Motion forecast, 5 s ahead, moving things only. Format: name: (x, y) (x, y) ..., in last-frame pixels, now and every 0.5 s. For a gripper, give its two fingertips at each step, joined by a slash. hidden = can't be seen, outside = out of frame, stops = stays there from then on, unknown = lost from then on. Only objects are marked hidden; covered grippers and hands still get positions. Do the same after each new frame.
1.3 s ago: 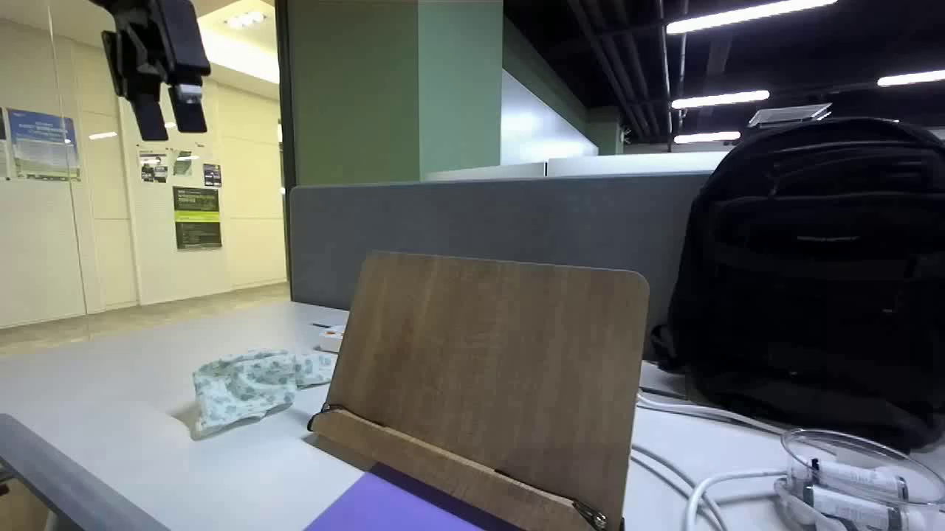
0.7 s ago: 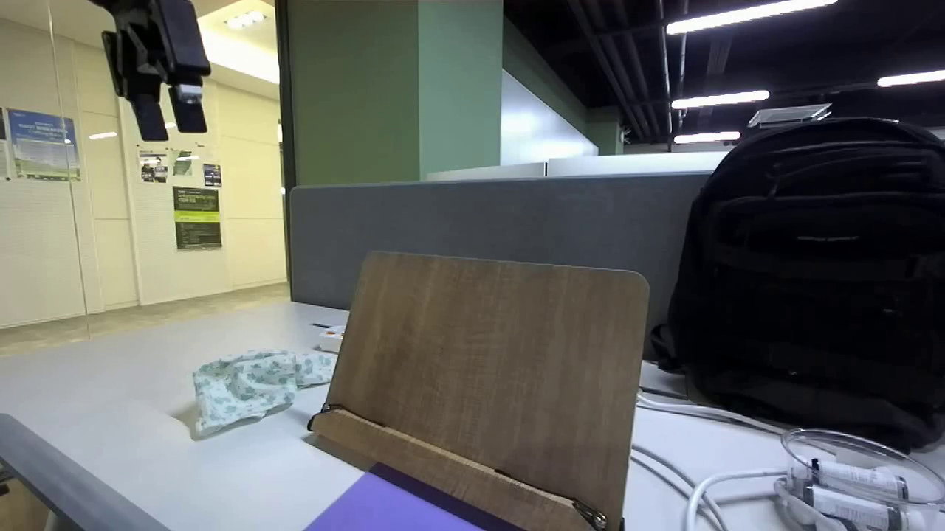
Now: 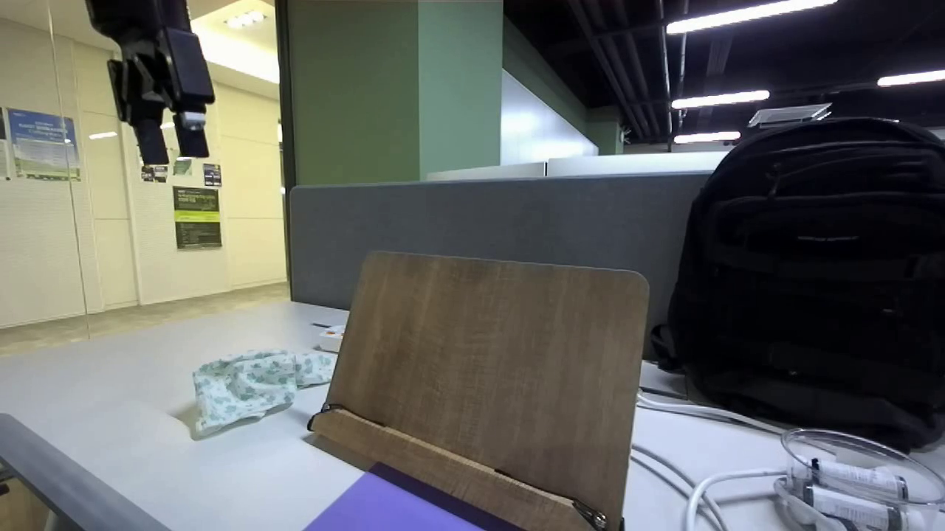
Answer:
white cloth with green floral print: (255, 386) (255, 386) (255, 386) (255, 386) (256, 386) (256, 386) (258, 376) (289, 320) (363, 233) (407, 200) (413, 207)
gripper: (196, 158)/(158, 165) (202, 240)/(164, 240) (215, 288)/(178, 284) (222, 334)/(189, 327) (218, 364)/(189, 356) (218, 377)/(206, 373) (220, 358)/(220, 358) (279, 266)/(279, 266) (361, 169)/(360, 169) (400, 128)/(400, 128) (405, 141)/(405, 141)

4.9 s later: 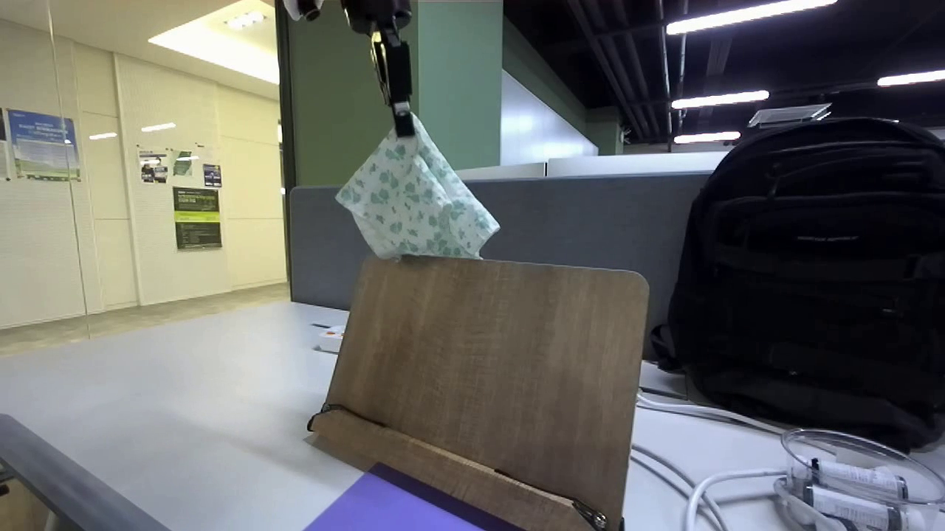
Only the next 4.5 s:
white cloth with green floral print: (415, 205) (404, 217) (393, 230) (392, 234) (403, 245) (418, 250) (439, 235) (458, 220) (447, 245) (434, 305)
gripper: (407, 136)/(407, 136) (381, 176)/(380, 176) (364, 181)/(363, 181) (375, 169)/(374, 169) (384, 180)/(383, 180) (422, 187)/(421, 187) (450, 152)/(449, 152) (454, 152)/(453, 152) (447, 171)/(446, 171) (451, 194)/(420, 189)

